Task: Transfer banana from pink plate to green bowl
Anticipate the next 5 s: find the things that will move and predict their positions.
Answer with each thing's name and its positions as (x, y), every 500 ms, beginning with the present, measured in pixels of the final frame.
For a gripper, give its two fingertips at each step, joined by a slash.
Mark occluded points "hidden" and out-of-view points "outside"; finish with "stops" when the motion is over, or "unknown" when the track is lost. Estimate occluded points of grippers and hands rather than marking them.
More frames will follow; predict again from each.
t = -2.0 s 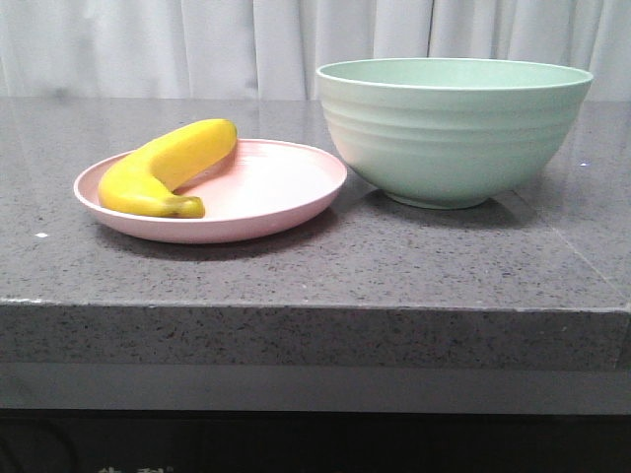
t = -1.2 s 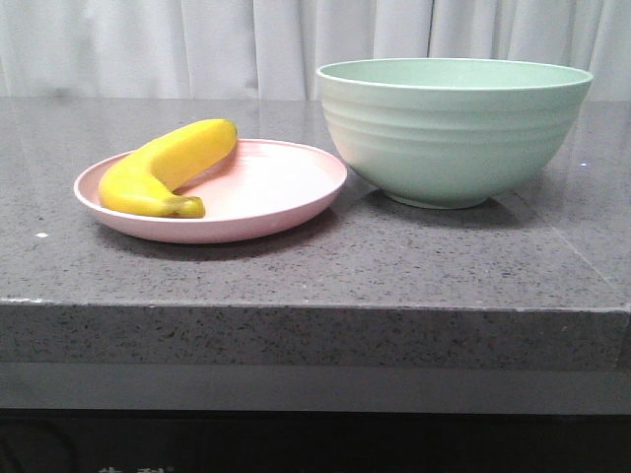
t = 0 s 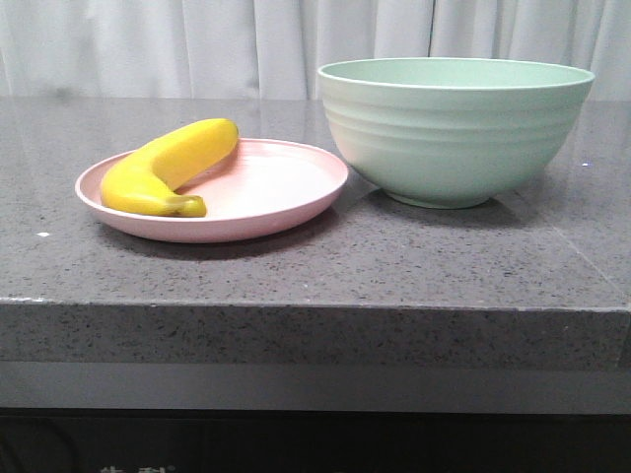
yellow banana: (166, 166) (166, 166) (166, 166) (170, 166) (175, 166) (179, 166) (185, 164) (106, 16) (91, 6) (81, 3) (81, 3)
robot's left gripper: outside outside outside (89, 121)/(162, 122) (130, 175)/(188, 180) (140, 188)/(192, 193) (149, 179)/(182, 182) (87, 22)/(126, 19) outside outside outside

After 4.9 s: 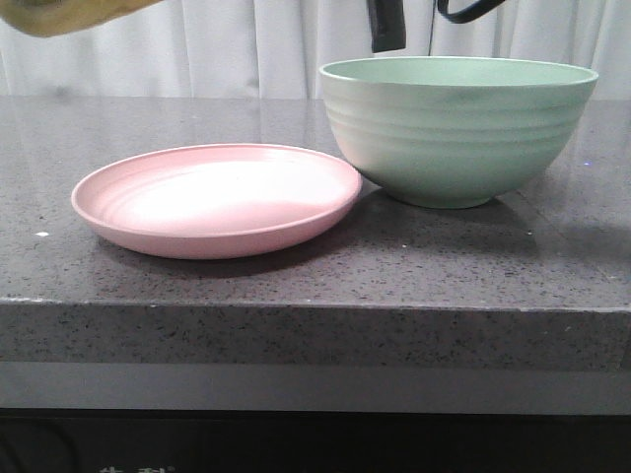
yellow banana: (81, 3) hidden hidden (437, 62) (429, 89) (421, 105) stops
robot's right gripper: outside outside outside outside (411, 20)/(439, 28) (405, 20)/(447, 31) outside outside outside outside outside

